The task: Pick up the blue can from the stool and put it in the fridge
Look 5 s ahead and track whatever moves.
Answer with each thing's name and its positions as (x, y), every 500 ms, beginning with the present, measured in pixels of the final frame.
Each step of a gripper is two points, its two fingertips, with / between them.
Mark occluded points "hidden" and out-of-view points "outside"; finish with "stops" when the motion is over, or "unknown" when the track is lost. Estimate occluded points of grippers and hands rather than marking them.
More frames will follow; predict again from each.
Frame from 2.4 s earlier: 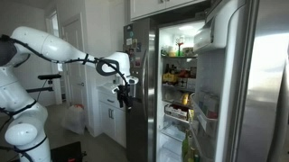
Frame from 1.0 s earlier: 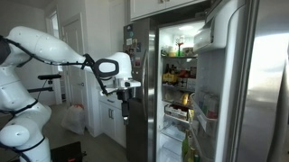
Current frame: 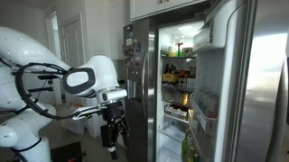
gripper: (117, 158)/(128, 146) outside outside outside outside outside outside outside outside outside outside

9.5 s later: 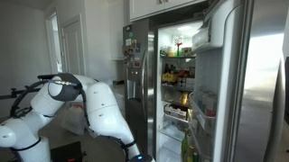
blue can: hidden hidden hidden hidden hidden hidden hidden hidden (196, 139) (195, 128) (193, 116)
gripper: outside outside outside outside outside outside outside (191, 154)/(188, 146) (195, 137)/(190, 131) (195, 122)/(190, 118) (195, 112)/(189, 109)

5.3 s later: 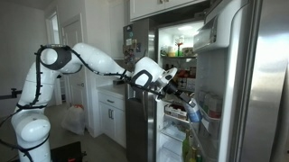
blue can: (193, 111) (195, 99) (197, 92) (202, 93) (207, 97) (209, 102) (209, 106) (210, 111) (212, 111) stops
gripper: (195, 106)/(189, 103) (195, 94)/(190, 93) (199, 83)/(194, 83) (204, 85)/(198, 86) (211, 90)/(203, 90) (214, 94)/(204, 93) (215, 99)/(204, 97) (219, 111)/(208, 107) (222, 113)/(211, 109) (225, 109)/(210, 104) (226, 106)/(212, 102)

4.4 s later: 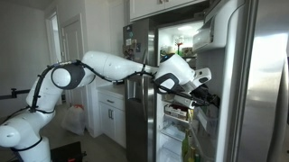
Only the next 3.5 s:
gripper: (224, 111)/(211, 105) (226, 107)/(211, 102) (222, 101)/(210, 98) (207, 93)/(199, 93) (192, 89)/(185, 90) (179, 75)/(173, 77) (168, 65)/(163, 67) (167, 65)/(162, 66)

